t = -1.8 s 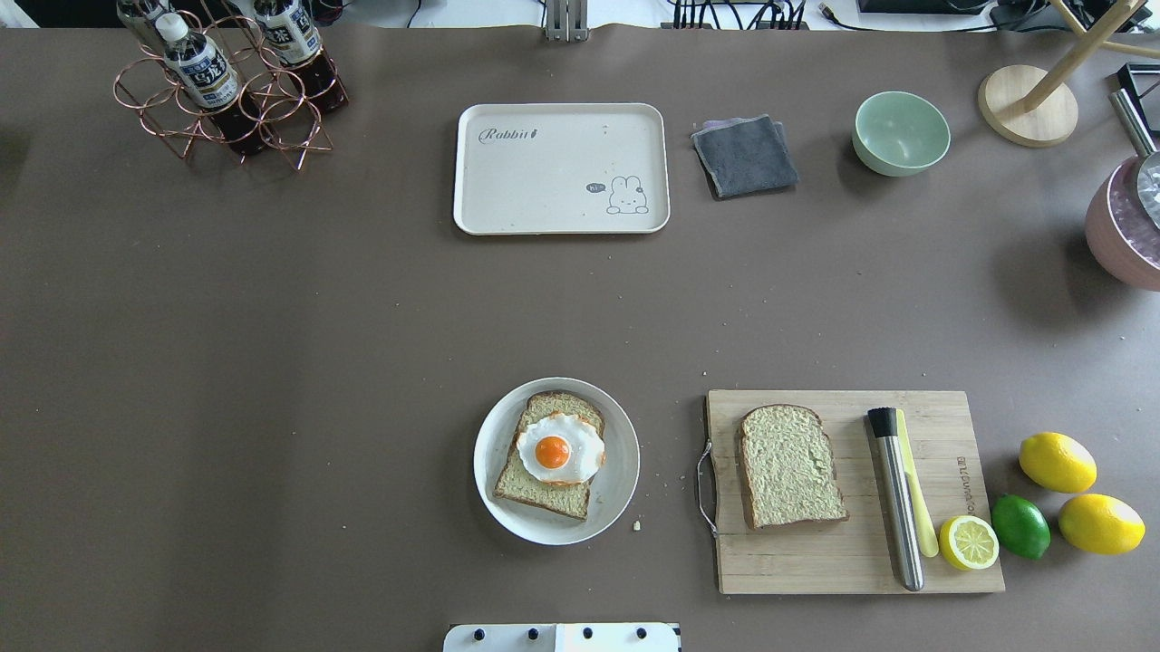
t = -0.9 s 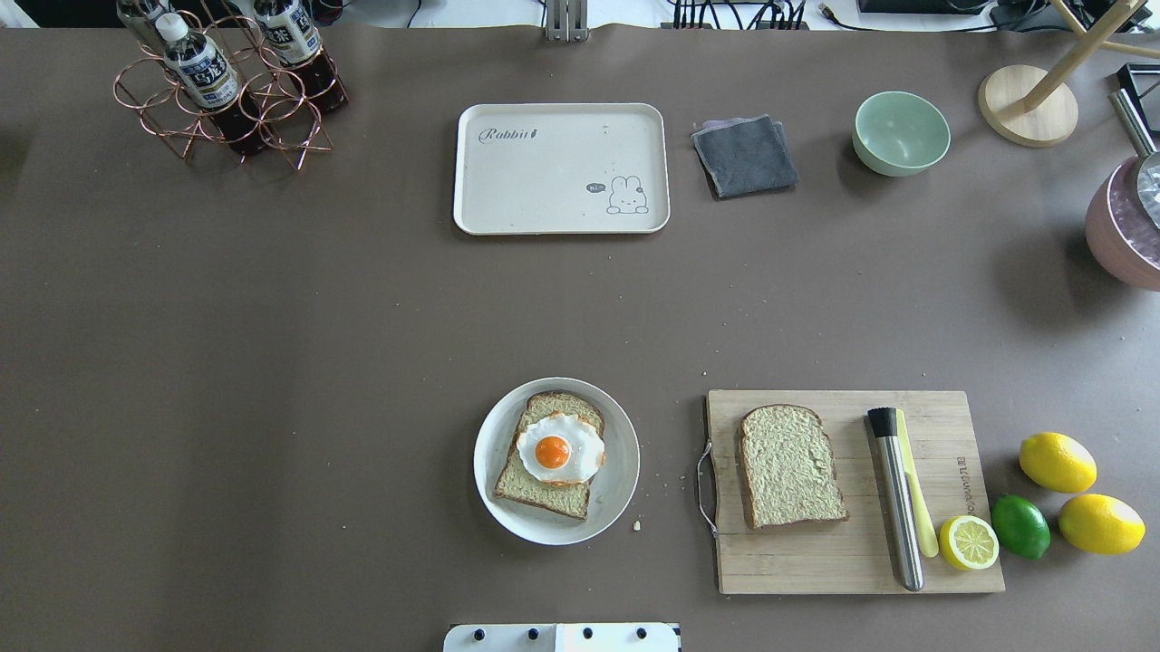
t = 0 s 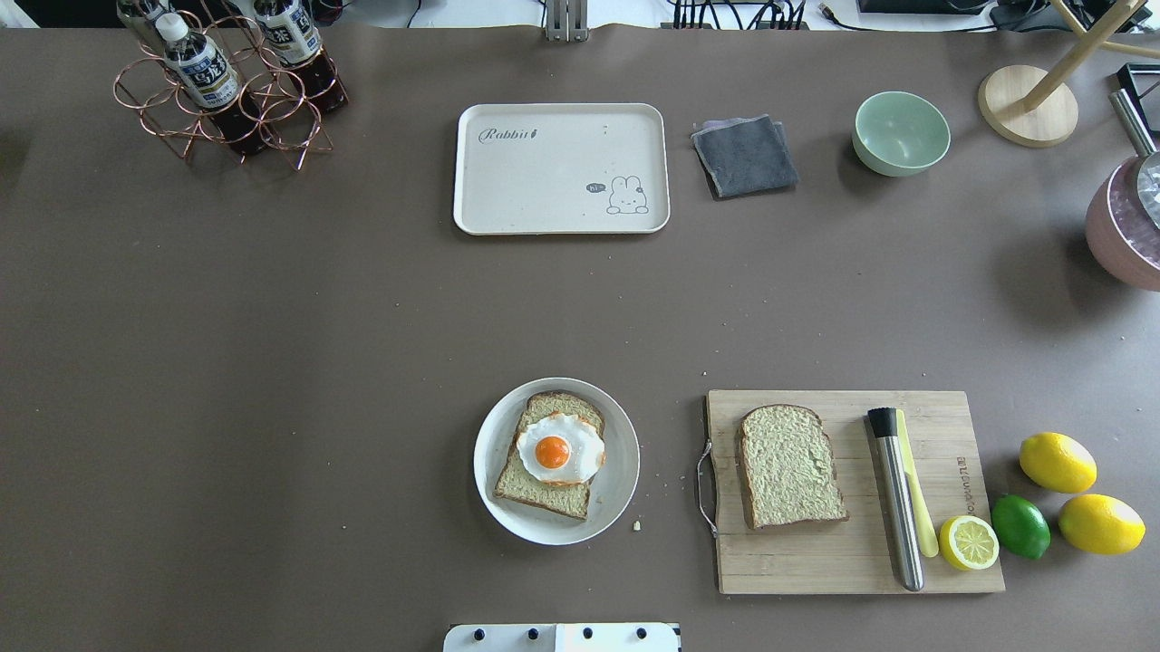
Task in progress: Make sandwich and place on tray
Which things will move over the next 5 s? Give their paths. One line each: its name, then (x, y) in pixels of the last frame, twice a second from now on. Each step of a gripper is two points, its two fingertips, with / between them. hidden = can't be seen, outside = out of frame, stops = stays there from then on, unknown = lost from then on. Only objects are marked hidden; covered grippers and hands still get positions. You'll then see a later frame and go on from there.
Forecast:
robot's right gripper: outside outside outside outside (1135, 338)/outside (948, 350)/(1009, 352) (831, 398)/(883, 396) (803, 443)/(842, 441) (807, 451)/(840, 449) (815, 452)/(839, 451) (811, 454)/(832, 454)

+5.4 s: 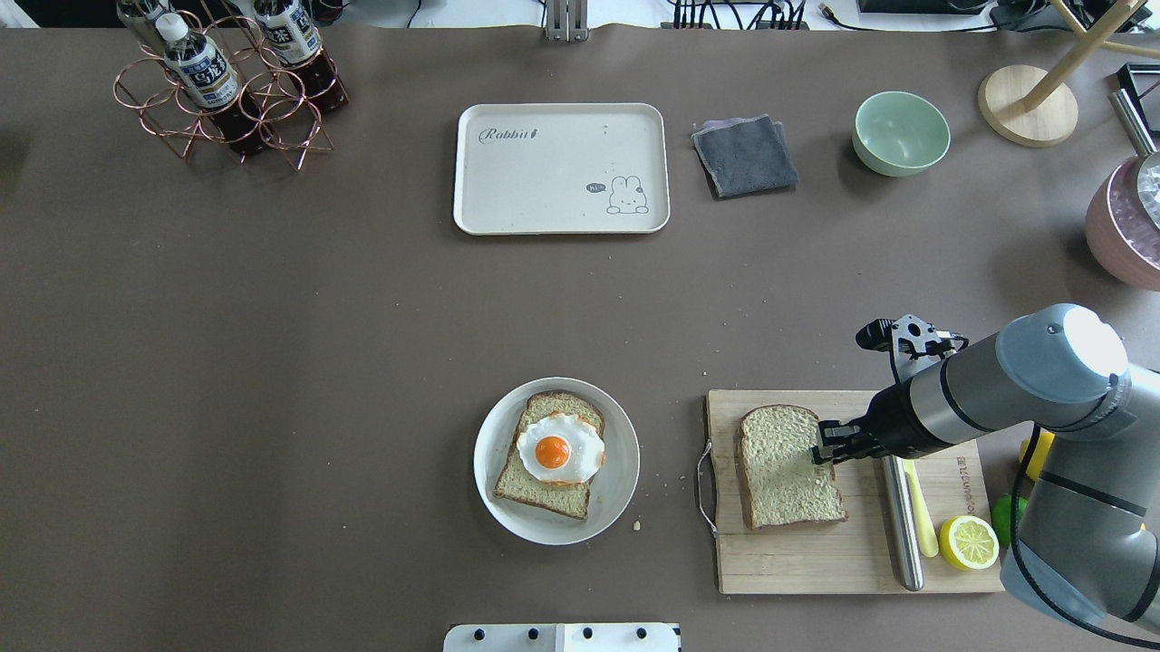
plain bread slice: (790, 465) (777, 459) (730, 431) (652, 408) (565, 417) (549, 430) (549, 447) (549, 453) stops
robot's left gripper: outside outside outside outside outside outside outside outside outside outside (179, 316)/(239, 317)
robot's right gripper: (816, 456)/(829, 456) (814, 454)/(816, 454) (771, 407)/(773, 407) (689, 392)/(691, 393) (605, 404)/(607, 405) (583, 416)/(585, 417) (593, 439)/(594, 440) (592, 453)/(594, 454) (586, 429)/(622, 455) (679, 361)/(726, 392) (816, 328)/(860, 349)

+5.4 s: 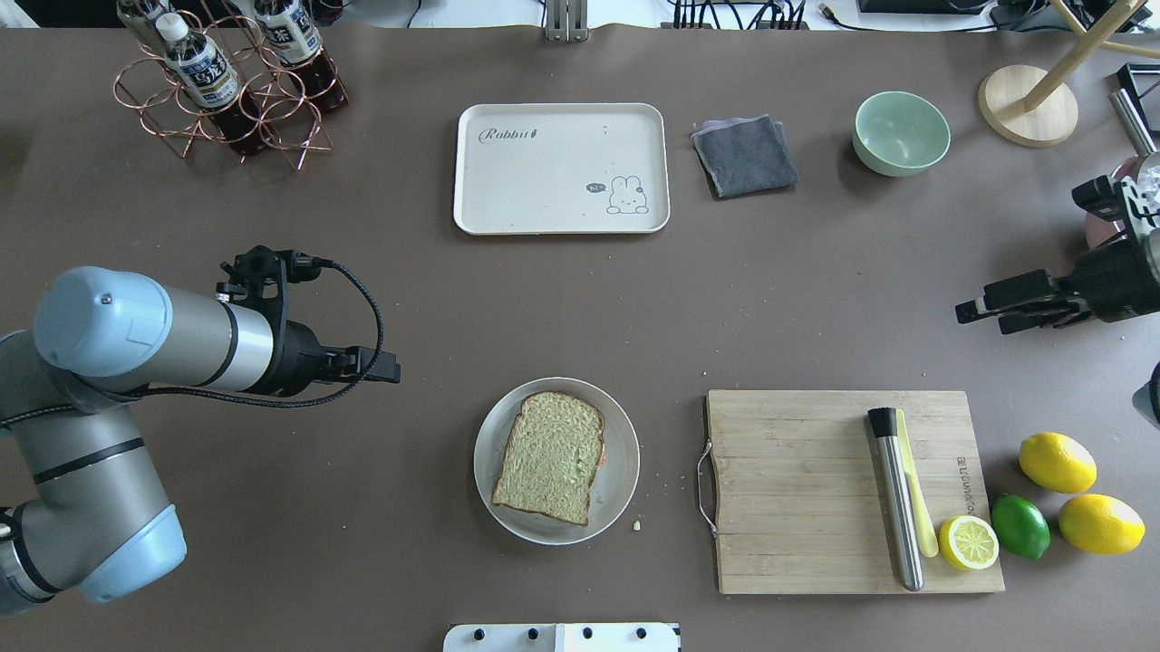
plain bread slice: (549, 458) (549, 458) (549, 458) (549, 458) (549, 458) (549, 458) (555, 449) (562, 438) (566, 417) (559, 331) (551, 245)
round white plate: (556, 460) (556, 460) (556, 460) (556, 460) (556, 460) (556, 460) (562, 452) (568, 443) (572, 423) (564, 336) (556, 251)
robot's left gripper: (332, 372)/(392, 371) (396, 404)/(456, 405) (426, 413)/(487, 416) (430, 426)/(490, 430) (440, 438)/(490, 442) (460, 449)/(500, 453) (475, 452)/(488, 452) (483, 449)/(484, 449) (494, 432)/(495, 432) (494, 373)/(495, 373) (480, 271)/(481, 271)
robot's right gripper: (954, 316)/(995, 327) (1056, 320)/(1099, 319) (1147, 322)/outside outside outside outside outside outside outside outside outside

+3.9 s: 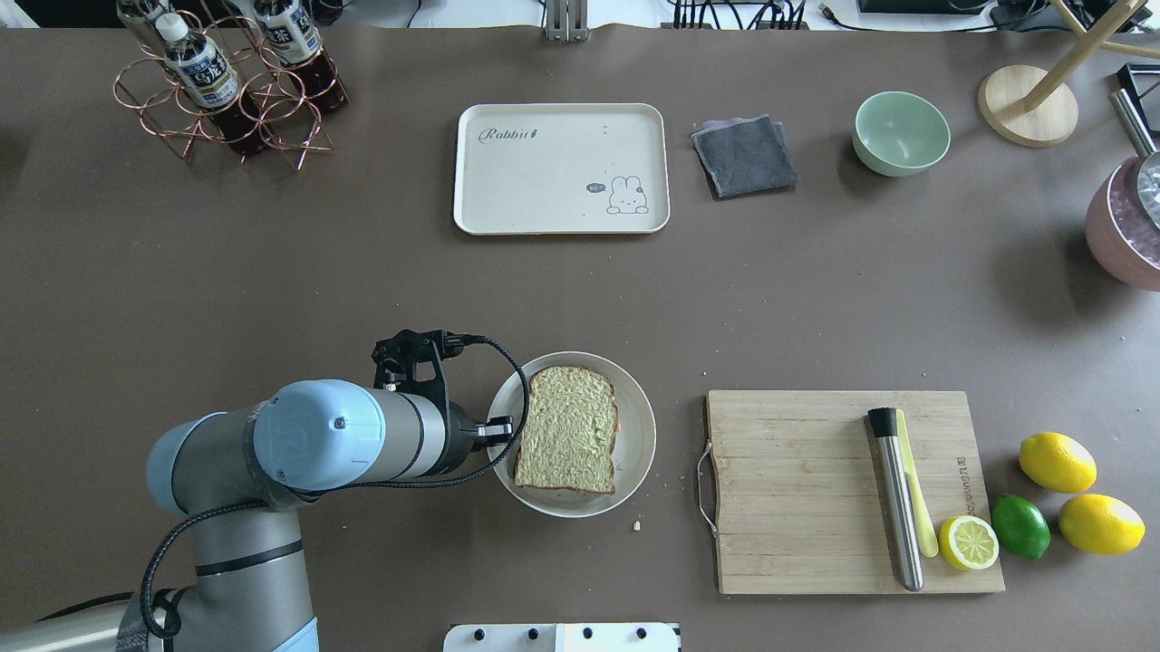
plain bread slice: (567, 429) (560, 343) (552, 256) (548, 203) (545, 154) (555, 151) (560, 158) stops
round white plate: (573, 435) (565, 348) (557, 262) (552, 209) (547, 161) (557, 159) stops
robot's left gripper: (492, 438)/(493, 438) (495, 383)/(496, 383) (480, 287)/(481, 286) (477, 193)/(479, 192) (478, 170)/(479, 169) (493, 178)/(495, 177) (491, 185)/(507, 178) (447, 180)/(478, 166) (311, 186)/(356, 181) (115, 188)/(176, 199) outside

